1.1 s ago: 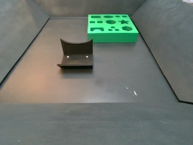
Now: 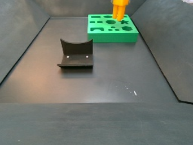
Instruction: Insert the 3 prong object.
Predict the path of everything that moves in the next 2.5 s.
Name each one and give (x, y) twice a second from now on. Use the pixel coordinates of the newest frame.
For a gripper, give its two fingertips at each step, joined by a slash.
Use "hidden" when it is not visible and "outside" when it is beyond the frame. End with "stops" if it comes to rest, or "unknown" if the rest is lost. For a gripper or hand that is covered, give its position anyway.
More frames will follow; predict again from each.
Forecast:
orange three-prong peg: (120, 7) (120, 12) (118, 15) (116, 16) (115, 16) (114, 18)
robot gripper: (112, 3)/(129, 4) (112, 9)/(129, 10) (110, 12)/(127, 14) (109, 13)/(125, 15) (110, 12)/(123, 16) (110, 15)/(122, 19)

